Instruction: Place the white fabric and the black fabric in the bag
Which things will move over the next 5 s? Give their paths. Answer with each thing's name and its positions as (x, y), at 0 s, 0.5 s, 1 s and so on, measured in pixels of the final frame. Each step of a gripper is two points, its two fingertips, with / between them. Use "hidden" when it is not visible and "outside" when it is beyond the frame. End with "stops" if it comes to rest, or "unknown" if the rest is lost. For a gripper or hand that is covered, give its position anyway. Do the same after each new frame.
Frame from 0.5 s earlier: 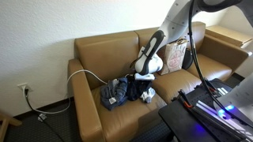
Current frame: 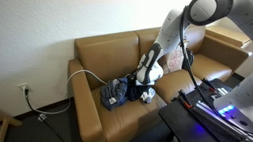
black fabric: (138, 88) (138, 89) (138, 89) (138, 86) (138, 79) (129, 52) (139, 47) (142, 22) (151, 16) (159, 12) (163, 14)
gripper: (139, 86)/(131, 86) (135, 86)/(128, 87) (132, 85)/(130, 85) (131, 83)/(130, 83) (133, 66)/(132, 66) (134, 34)/(134, 34) (138, 25)/(138, 24) outside outside outside outside

